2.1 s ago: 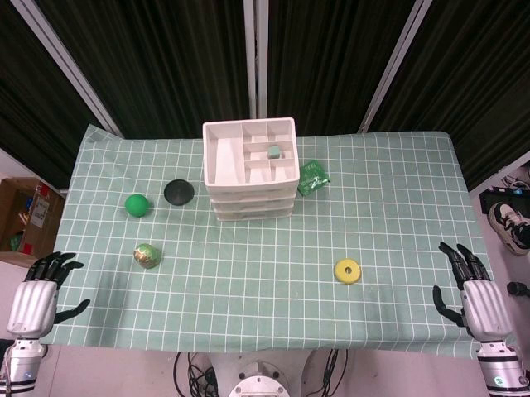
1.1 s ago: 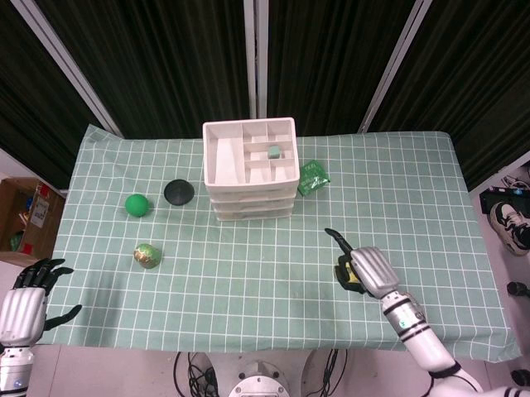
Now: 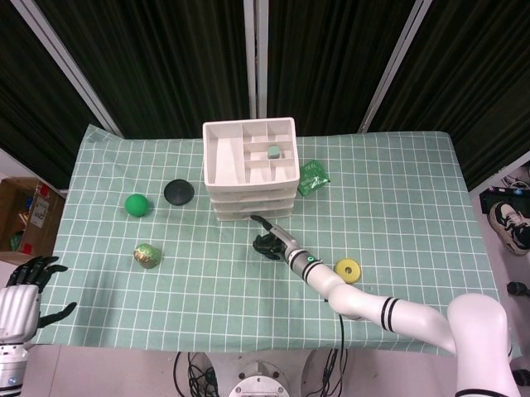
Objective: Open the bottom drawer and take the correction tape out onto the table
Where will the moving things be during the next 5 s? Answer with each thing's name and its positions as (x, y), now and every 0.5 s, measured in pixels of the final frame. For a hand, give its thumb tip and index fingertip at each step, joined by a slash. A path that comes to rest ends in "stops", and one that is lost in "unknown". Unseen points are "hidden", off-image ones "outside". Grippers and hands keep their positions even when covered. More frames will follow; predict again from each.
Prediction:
white plastic drawer cabinet: (251, 169) (251, 169) (250, 168) (249, 172) (248, 180) (248, 181) (248, 181) (247, 179) stops
clear plastic drawer: (253, 207) (253, 207) (253, 206) (252, 211) (252, 220) (252, 221) (252, 221) (251, 219) (250, 216) (252, 225) (254, 236)
blue cube: hidden hidden hidden hidden hidden hidden hidden hidden hidden (248, 229) (250, 243)
right hand: (254, 243)/(251, 217) (250, 240)/(244, 217) (248, 238)/(242, 216) (249, 243)/(241, 222) (256, 257)/(247, 234) (269, 258)/(259, 232) (281, 250)/(269, 225) (283, 243)/(270, 219) (283, 236)/(270, 218) (286, 239)/(273, 231) (290, 253)/(275, 246)

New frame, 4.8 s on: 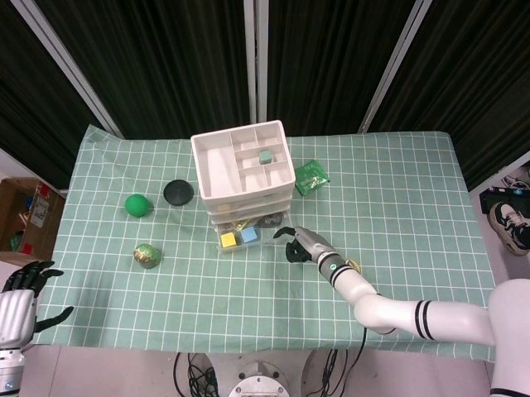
clear plastic drawer: (253, 229) (257, 247) stops
gray correction tape: (270, 220) (274, 242) (274, 243) (274, 243) (274, 243) (274, 243) (272, 242) (270, 241) (270, 246) (268, 263) (266, 294)
blue cube: (249, 235) (252, 256) (253, 257) (253, 257) (253, 257) (253, 256) (252, 256) (252, 256) (252, 257) (257, 252) (257, 252)
right hand: (288, 244)/(274, 237) (293, 267)/(277, 261) (293, 261)/(282, 227) (285, 254)/(274, 231) (282, 251)/(272, 230) (279, 249)/(271, 230) (277, 248)/(270, 231) (275, 248)/(269, 232) (276, 251)/(268, 235) (276, 268)/(267, 253) (278, 298)/(263, 279)

